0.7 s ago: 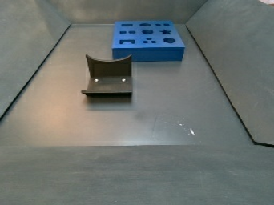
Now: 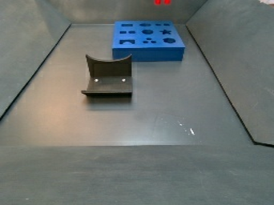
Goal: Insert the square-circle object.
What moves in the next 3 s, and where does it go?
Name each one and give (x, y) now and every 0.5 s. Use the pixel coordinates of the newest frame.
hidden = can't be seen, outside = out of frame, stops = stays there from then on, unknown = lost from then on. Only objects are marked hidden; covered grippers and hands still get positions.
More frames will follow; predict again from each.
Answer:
red square-circle peg: (162, 0) (163, 5) (163, 10) (164, 15) (165, 17) (166, 19) (164, 20)

